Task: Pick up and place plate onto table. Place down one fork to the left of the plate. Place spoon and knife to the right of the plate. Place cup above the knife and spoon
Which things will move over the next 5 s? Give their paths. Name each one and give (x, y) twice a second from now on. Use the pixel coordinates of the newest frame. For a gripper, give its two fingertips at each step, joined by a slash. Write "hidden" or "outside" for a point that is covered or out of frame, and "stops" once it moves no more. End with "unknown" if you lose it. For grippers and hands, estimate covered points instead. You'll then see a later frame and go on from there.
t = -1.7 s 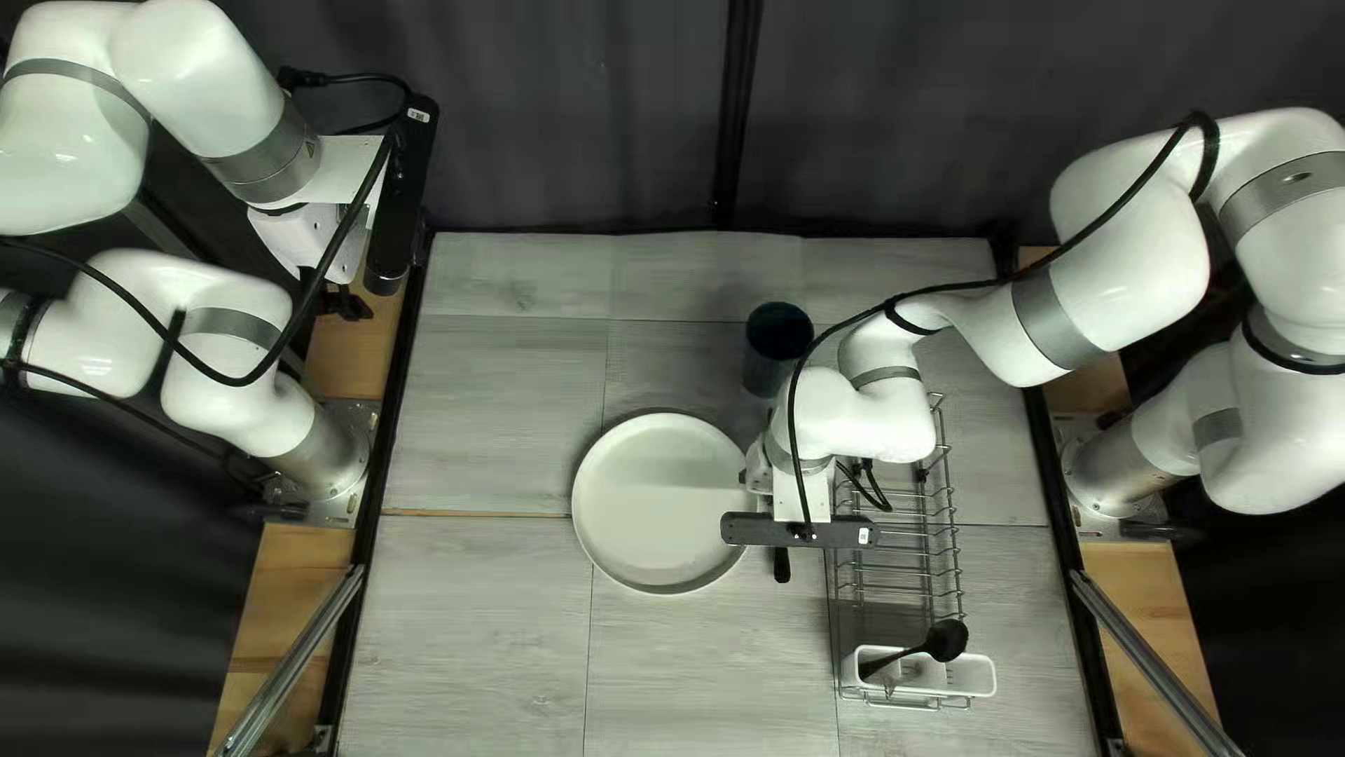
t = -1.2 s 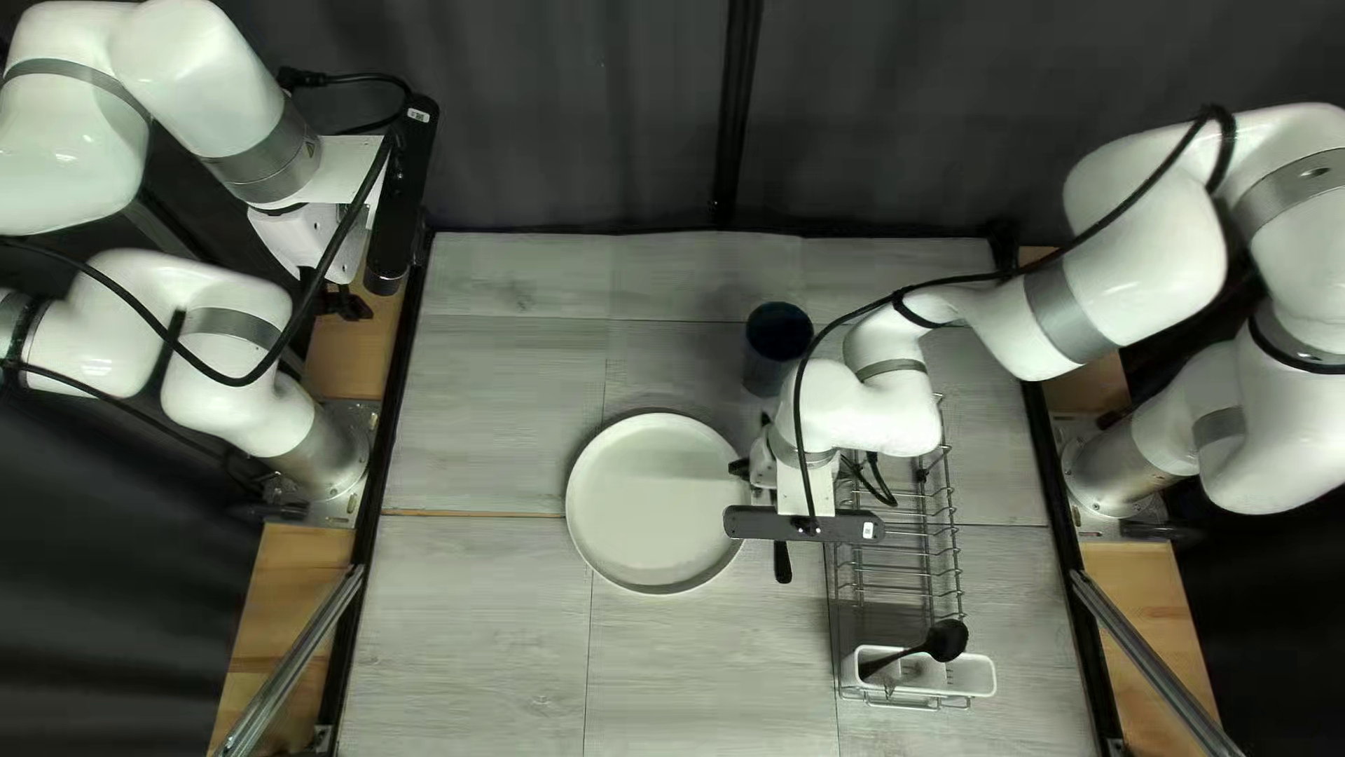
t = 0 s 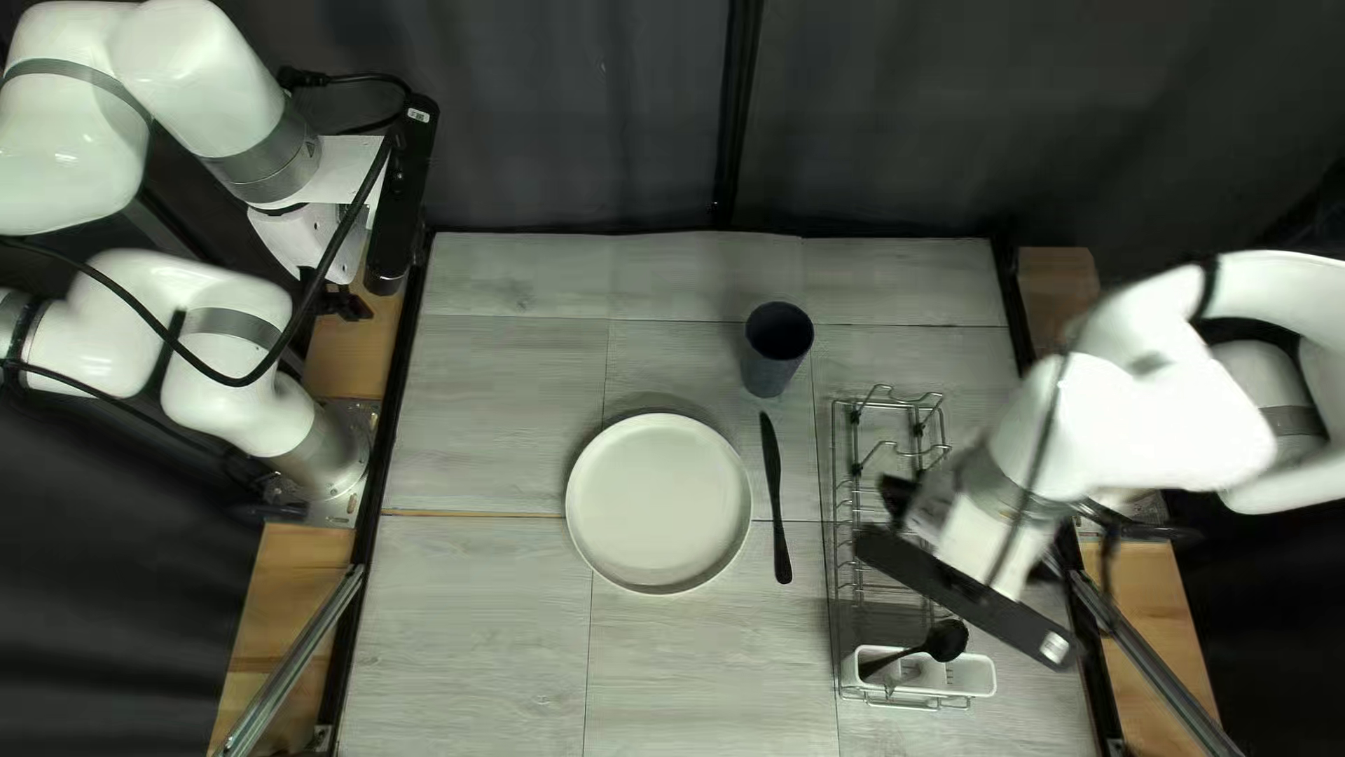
right gripper: (883, 492)/(952, 538) (905, 525)/(973, 576) (927, 576)/(992, 633) (910, 582)/(973, 637) (934, 586)/(978, 655) (946, 585)/(976, 661) (949, 580)/(970, 660) (952, 574)/(963, 658) (969, 582)/(984, 666) (991, 583)/(1008, 667) (991, 577)/(1011, 661)

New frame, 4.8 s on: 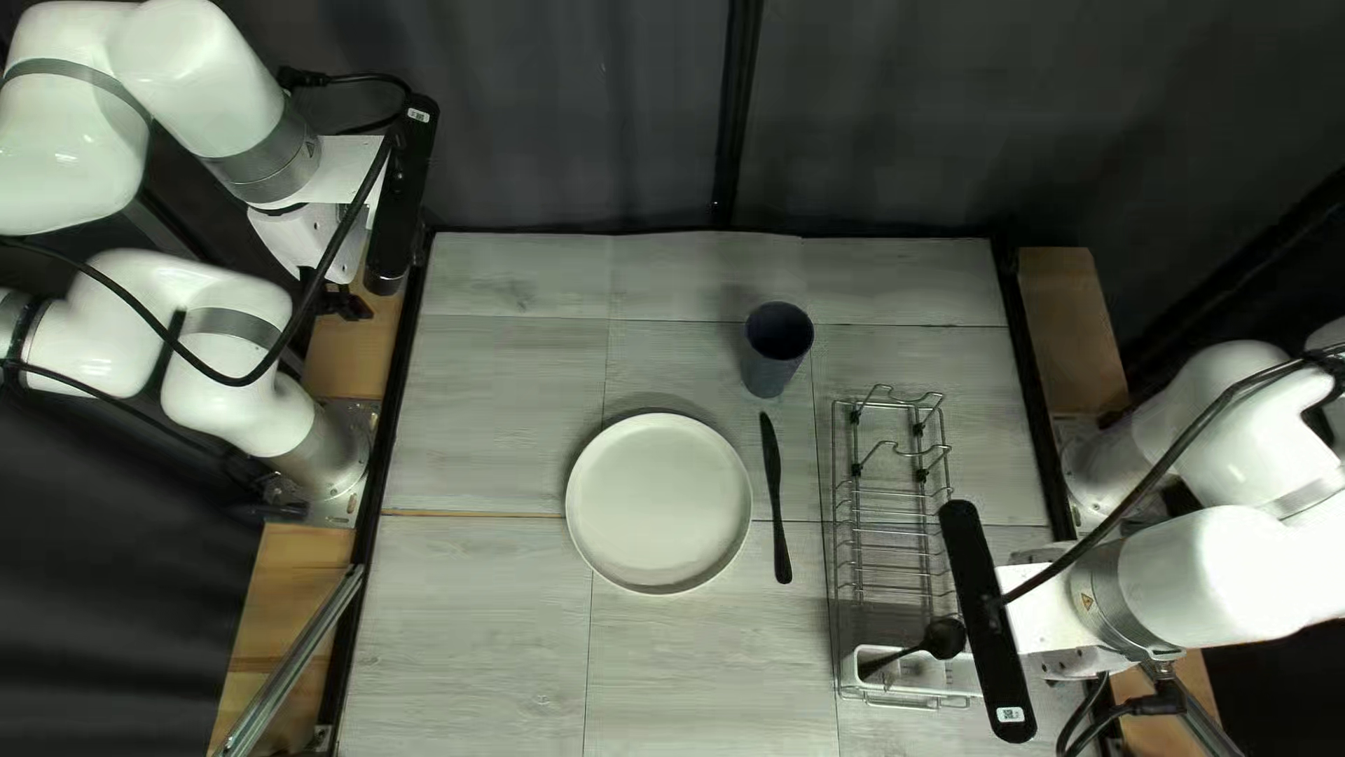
black spoon: (921, 648) (921, 648) (921, 648) (921, 648) (921, 648) (921, 648) (920, 647) (922, 645) (928, 615) (902, 563) (828, 538)
right gripper: (1007, 578)/(1023, 662) (968, 576)/(994, 658) (960, 583)/(980, 659) (951, 589)/(967, 660) (949, 582)/(964, 660) (947, 580)/(962, 662) (949, 598)/(959, 657) (958, 617)/(965, 649) (965, 583)/(976, 613) (931, 521)/(949, 544) (832, 485)/(862, 497)

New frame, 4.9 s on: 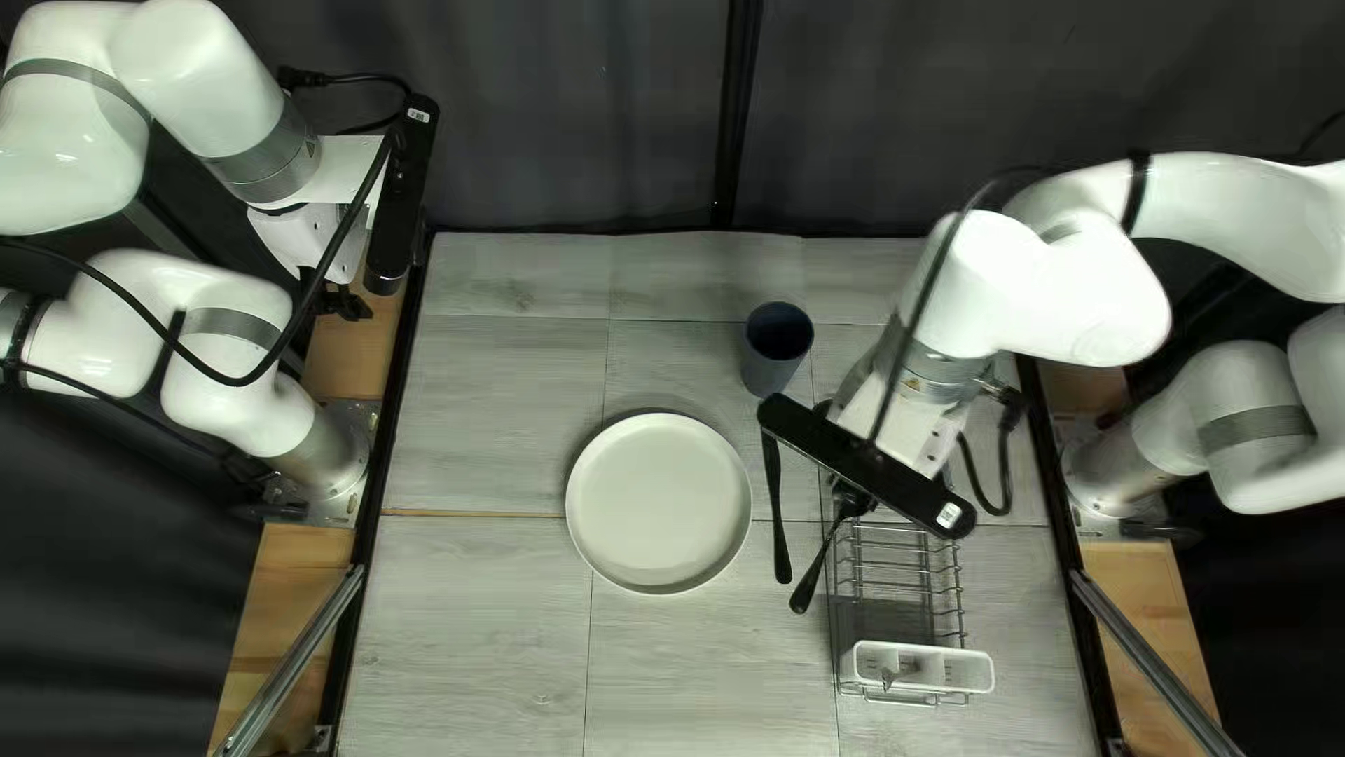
black spoon: (828, 538) (828, 536) (824, 528) (820, 521) (818, 517) (816, 515) (815, 510) (808, 503) stops
right gripper: (832, 486)/(862, 498) (830, 481)/(861, 494) (816, 475)/(851, 482) (803, 468)/(841, 471) (799, 465)/(837, 467) (798, 462)/(835, 464) (795, 458)/(833, 460) (775, 446)/(853, 450) (793, 440)/(878, 454) (837, 451)/(919, 477) (867, 561)/(944, 596)

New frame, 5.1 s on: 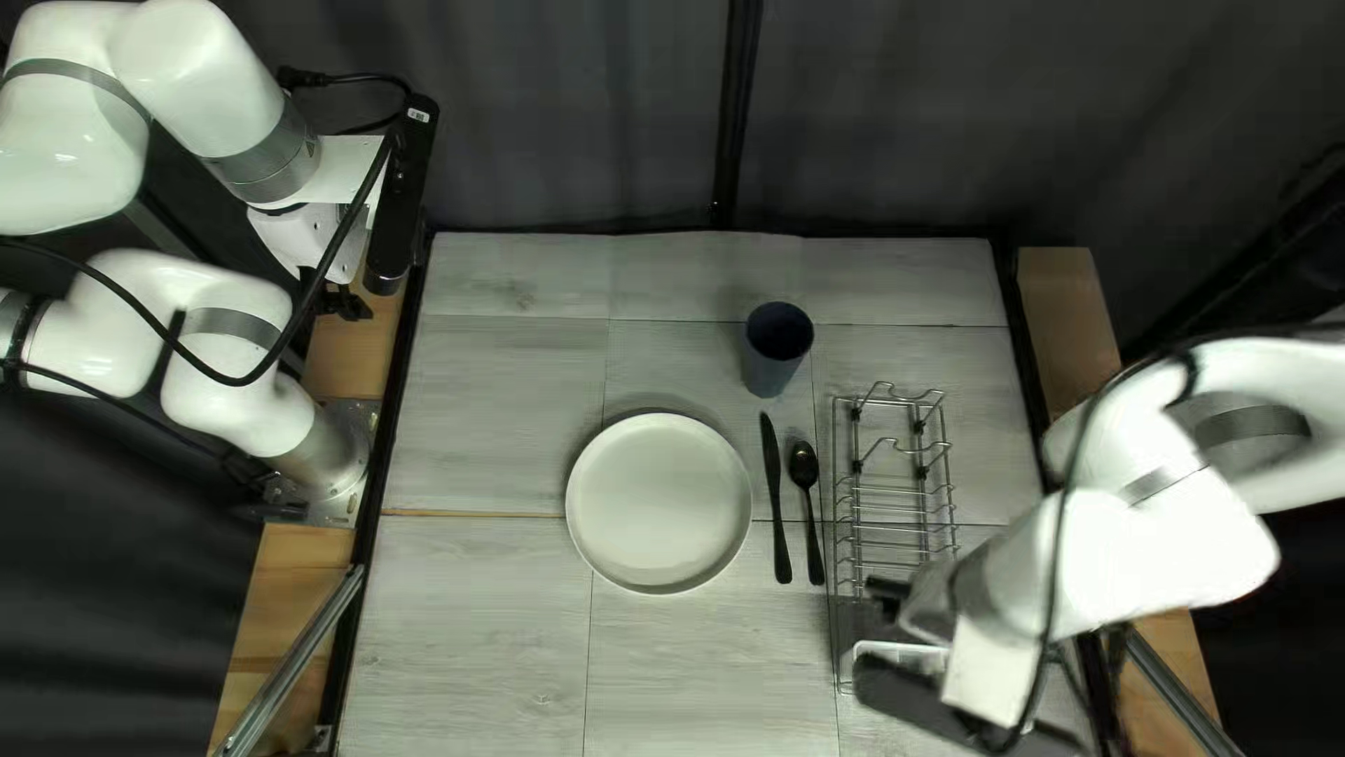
silver fork: hidden hidden hidden hidden (868, 484) (848, 457) (815, 411) (784, 367) (777, 341) (770, 314) (767, 305)
left gripper: (357, 317)/(353, 236) (357, 317)/(353, 236) (357, 317)/(353, 236) (357, 317)/(353, 236) (357, 317)/(353, 236) (357, 317)/(353, 236) (357, 317)/(353, 236) (358, 318)/(354, 236) (377, 336)/(372, 253) (397, 353)/(391, 269) (430, 384)/(417, 299)
right gripper: (868, 589)/(944, 625) (821, 641)/(903, 663) (841, 671)/(895, 683) (892, 674)/(916, 680) (893, 532)/(904, 537) (863, 400)/(873, 407) (836, 353)/(847, 359) (811, 306)/(822, 313) (811, 285)/(822, 293) (811, 264)/(822, 274) (811, 257)/(822, 267)

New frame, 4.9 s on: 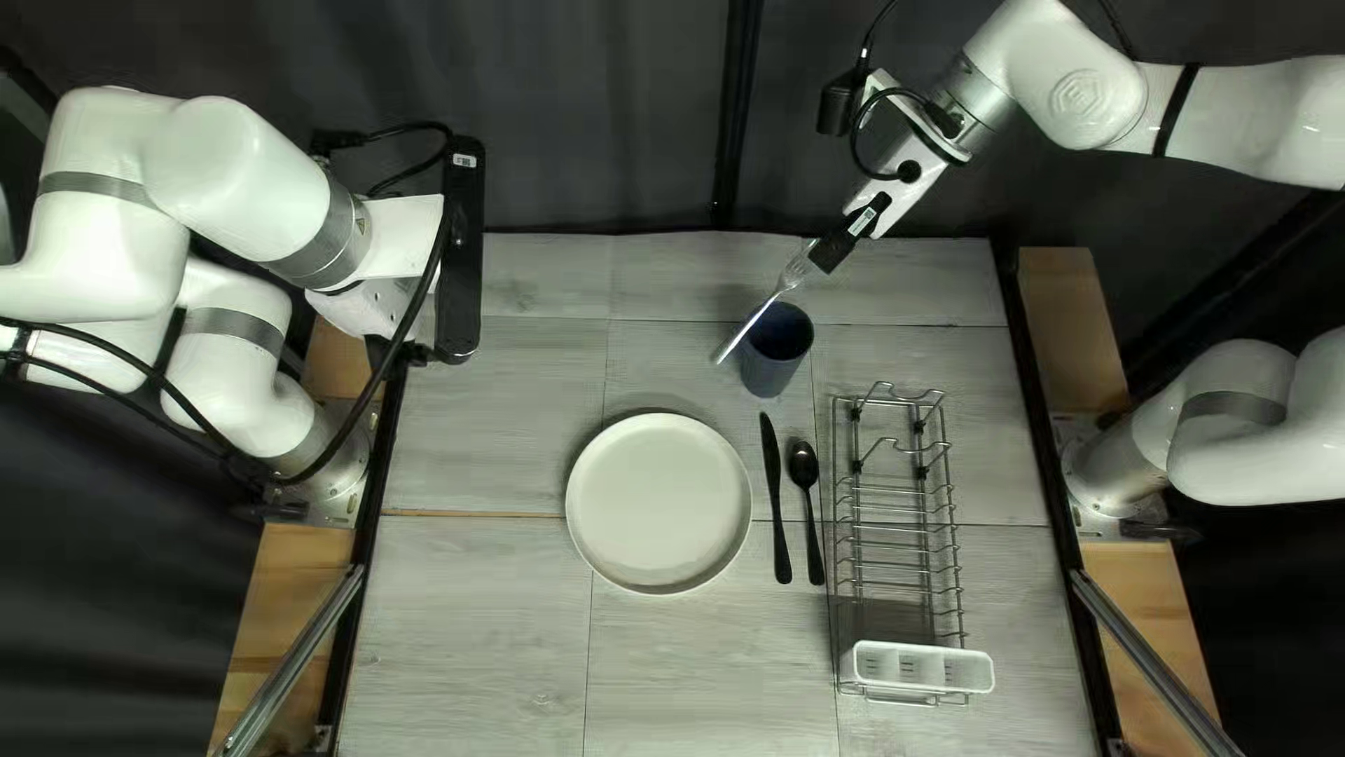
left gripper: (410, 372)/(401, 286) (493, 421)/(468, 339) (535, 457)/(493, 380) (547, 466)/(497, 390) (614, 486)/(561, 414) (696, 510)/(637, 437) (754, 492)/(693, 418) (778, 447)/(717, 376) (787, 426)/(729, 356) (780, 414)/(726, 343) (757, 370)/(732, 341)

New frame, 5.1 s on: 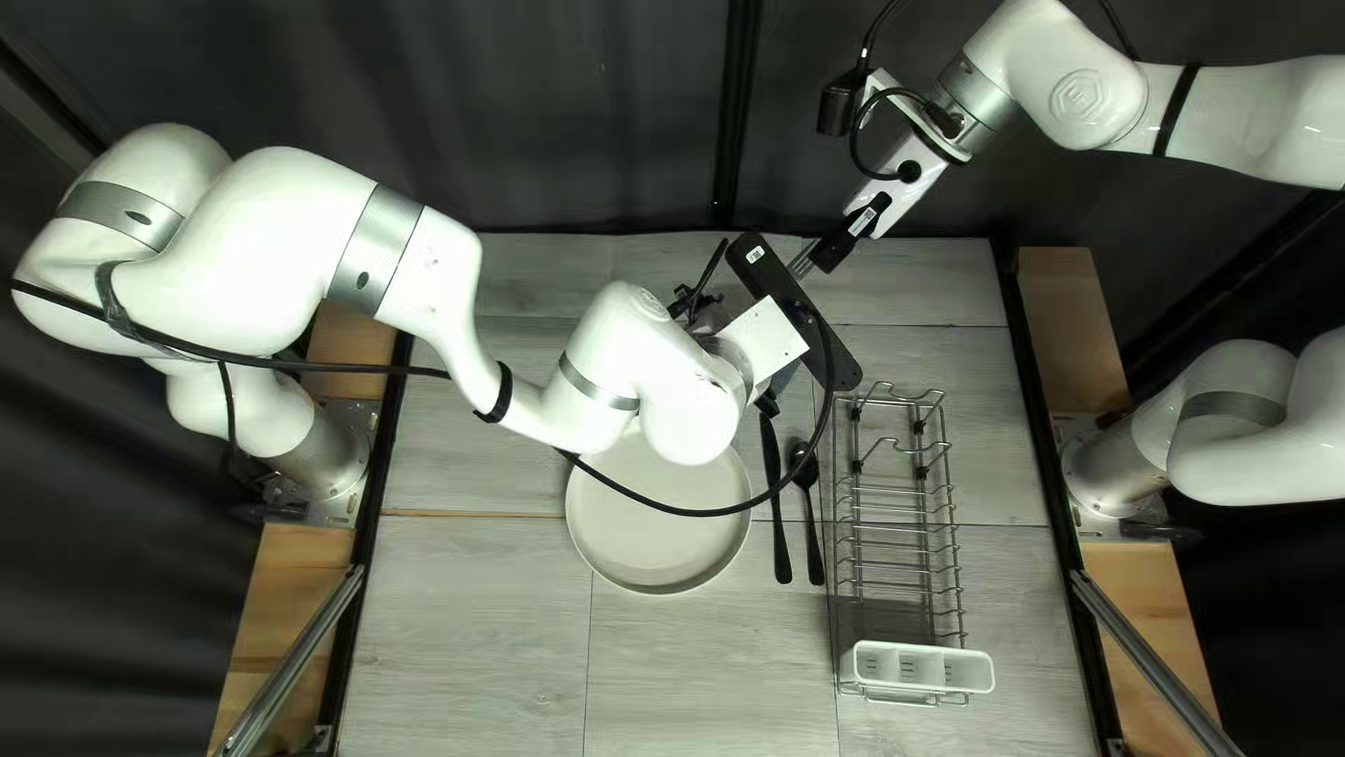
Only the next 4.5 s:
silver fork: (767, 305) (758, 310) (721, 328) (618, 382) (603, 395) hidden hidden (530, 471) stops
left gripper: (752, 362)/(733, 341) (736, 351)/(724, 337) (694, 359)/(688, 351) (595, 416)/(587, 410) (576, 442)/(567, 436) (548, 479)/(539, 475) (528, 506)/(518, 505) (532, 505)/(522, 505) (534, 502)/(523, 502) (555, 496)/(509, 496)

